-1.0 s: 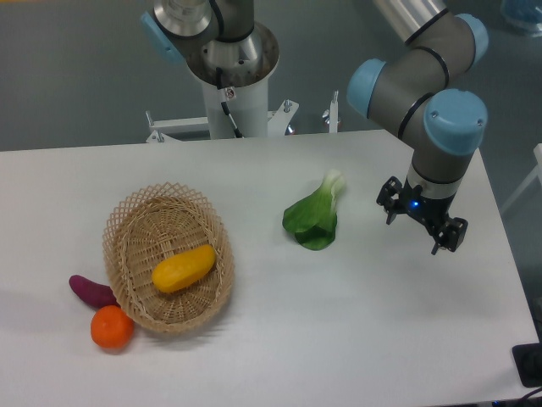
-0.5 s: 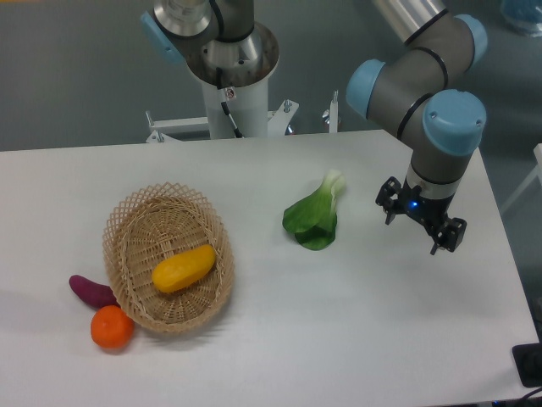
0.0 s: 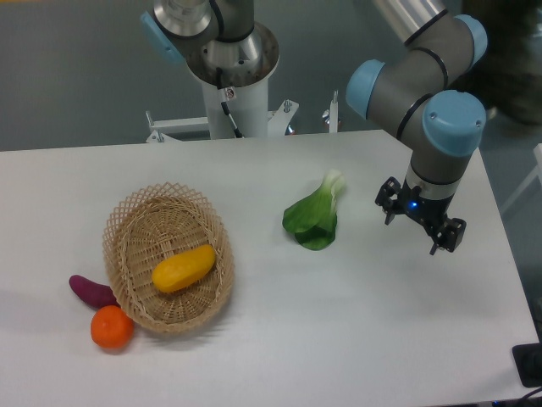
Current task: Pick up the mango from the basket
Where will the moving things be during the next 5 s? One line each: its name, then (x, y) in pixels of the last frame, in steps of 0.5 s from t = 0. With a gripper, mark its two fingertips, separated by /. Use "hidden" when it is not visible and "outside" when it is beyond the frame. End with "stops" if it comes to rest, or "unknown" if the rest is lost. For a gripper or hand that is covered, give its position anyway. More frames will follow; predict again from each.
yellow mango: (184, 268) (184, 268) (184, 268) (184, 268) (184, 268) (184, 268) (184, 268) (184, 268) (183, 268) (189, 263) (201, 259)
gripper: (433, 249)/(392, 222) (432, 248)/(390, 221) (420, 246)/(377, 220) (381, 263)/(338, 239) (318, 270)/(278, 243) (243, 274)/(208, 243) (207, 274)/(177, 241) (198, 278)/(170, 245) (185, 285)/(158, 253) (173, 280)/(165, 271) (185, 276)/(178, 269)

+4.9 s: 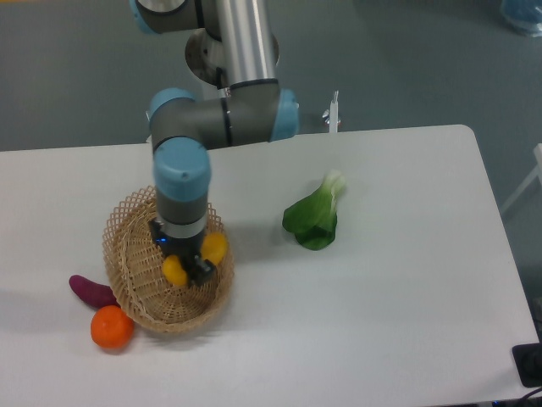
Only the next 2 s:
yellow mango: (195, 259) (251, 263) (301, 255) (346, 237) (384, 223)
gripper: (179, 275)/(172, 268) (238, 287)/(229, 281) (303, 274)/(292, 268) (340, 257)/(327, 250) (382, 239)/(370, 231)

